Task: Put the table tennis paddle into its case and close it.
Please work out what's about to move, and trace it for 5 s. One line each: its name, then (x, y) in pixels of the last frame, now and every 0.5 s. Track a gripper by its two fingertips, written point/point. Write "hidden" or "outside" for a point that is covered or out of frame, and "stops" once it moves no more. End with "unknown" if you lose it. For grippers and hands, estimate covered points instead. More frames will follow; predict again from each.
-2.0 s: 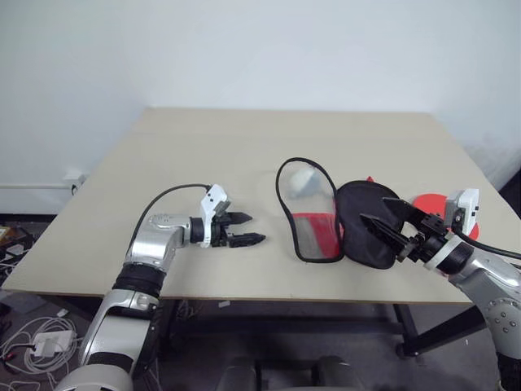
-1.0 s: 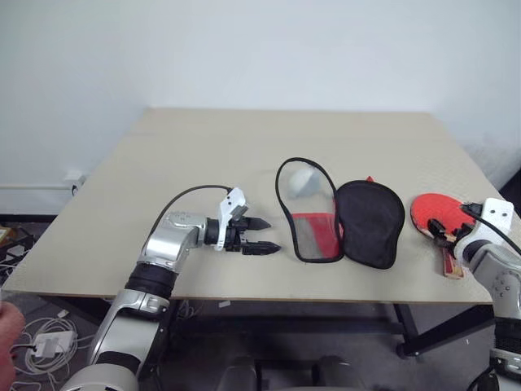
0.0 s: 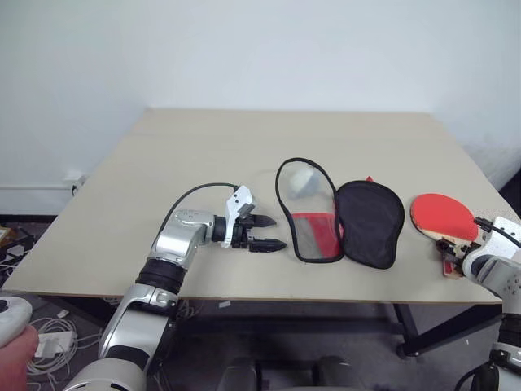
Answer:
red table tennis paddle: (445, 226) (440, 224) (440, 222) (379, 195) (367, 204) (363, 209) stops
red and black paddle case: (339, 215) (333, 214) (330, 214) (334, 214) (334, 214) (332, 214) (331, 214) (331, 214) (332, 214) (340, 214) (361, 218)
left gripper: (287, 245)/(277, 222) (287, 244)/(276, 222) (285, 244)/(274, 221) (286, 242)/(275, 219) (286, 241)/(276, 219) (287, 242)/(277, 219) (288, 242)/(277, 219) (287, 241)/(276, 219) (291, 238)/(279, 219) (331, 236)/(314, 218) (361, 226)/(347, 213)
right gripper: (437, 243)/(466, 244) (431, 240)/(449, 239) (434, 237)/(449, 236) (374, 211)/(387, 210) (361, 219)/(375, 219) (357, 226)/(372, 226) (353, 230)/(370, 229) (341, 230)/(374, 226) (376, 148)/(407, 163) (395, 130)/(420, 150) (398, 143)/(427, 160)

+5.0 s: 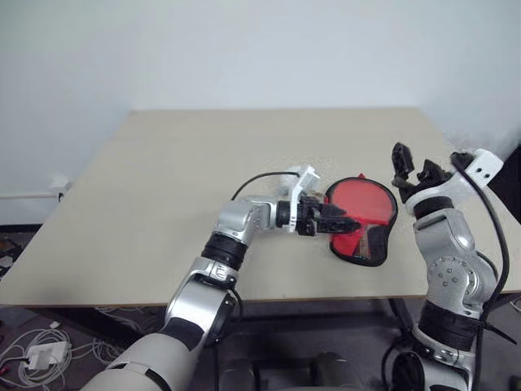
red table tennis paddle: (361, 212) (361, 212) (366, 213) (361, 212) (357, 212) (332, 229) (334, 261) (330, 258) stops
red and black paddle case: (361, 218) (361, 218) (366, 220) (361, 219) (357, 218) (330, 238) (333, 272) (328, 269) stops
blue and white plush zipper charm: (295, 181) (297, 180) (301, 180) (299, 180) (297, 180) (290, 184) (288, 205) stops
left gripper: (361, 226)/(347, 213) (347, 240)/(339, 237) (359, 232)/(354, 229) (347, 234)/(342, 231) (335, 235)/(330, 233) (300, 255)/(296, 251) (303, 299)/(300, 293) (296, 291)/(292, 286) (295, 283)/(291, 278) (298, 270)/(295, 265) (308, 257)/(303, 252)
right gripper: (398, 143)/(427, 160) (381, 181)/(414, 191) (390, 185)/(422, 195) (394, 188)/(425, 198) (397, 190)/(427, 201) (400, 194)/(429, 206) (399, 194)/(427, 205) (396, 195)/(424, 205) (391, 193)/(419, 204) (379, 184)/(408, 192) (354, 171)/(386, 176)

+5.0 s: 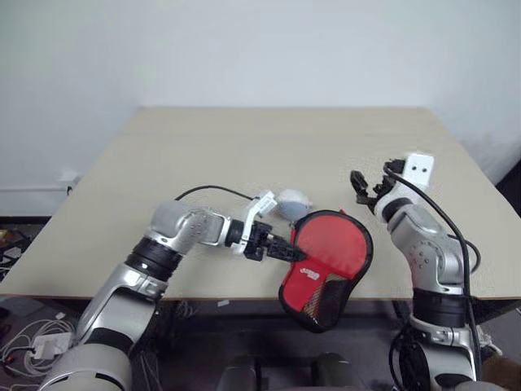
red table tennis paddle: (329, 257) (329, 257) (329, 257) (329, 257) (329, 257) (329, 257) (330, 257) (333, 259) (338, 261) stops
blue and white plush zipper charm: (292, 204) (292, 205) (291, 205) (291, 206) (294, 202) (305, 193) (337, 191) (384, 205) (414, 237) (414, 280) (396, 297)
left gripper: (308, 257)/(303, 252) (340, 263)/(326, 241) (334, 268)/(322, 240) (327, 267)/(314, 237) (327, 269)/(314, 239) (327, 269)/(315, 239) (328, 269)/(316, 239) (332, 269)/(319, 239) (336, 270)/(324, 240) (339, 273)/(327, 244) (338, 274)/(326, 244)
right gripper: (354, 171)/(386, 176) (337, 169)/(369, 170) (327, 172)/(358, 170) (298, 188)/(323, 183) (289, 204)/(307, 196) (302, 194)/(311, 190) (331, 195)/(340, 189) (377, 212)/(386, 206) (413, 242)/(422, 237) (411, 286)/(422, 281) (395, 302)/(406, 299)

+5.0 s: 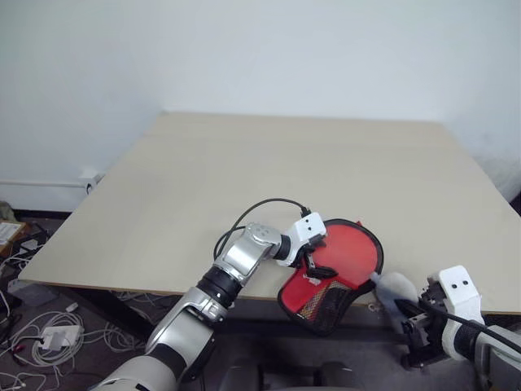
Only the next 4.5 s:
red table tennis paddle: (337, 265) (337, 265) (335, 266) (335, 265) (335, 265) (337, 262) (332, 261) (323, 253) (314, 231) (316, 205)
red and black paddle case: (332, 275) (332, 275) (331, 275) (331, 275) (331, 275) (334, 274) (328, 271) (320, 263) (312, 239) (310, 210)
blue and white plush zipper charm: (396, 297) (374, 315) (343, 347) (323, 362) (324, 383) (330, 364) (335, 321) (321, 359) (313, 323) (271, 245)
left gripper: (338, 274)/(326, 244) (338, 274)/(326, 245) (337, 274)/(325, 246) (336, 273)/(324, 245) (334, 267)/(321, 241) (291, 220)/(279, 199) (260, 260)/(252, 236) (268, 259)/(259, 236) (273, 263)/(262, 240) (274, 271)/(262, 246)
right gripper: (395, 302)/(406, 299) (371, 326)/(382, 321) (343, 358)/(354, 354) (342, 341)/(355, 334) (358, 257)/(385, 237) (357, 222)/(384, 215) (351, 237)/(374, 234) (348, 224)/(356, 221) (341, 201)/(348, 198) (344, 182)/(351, 180)

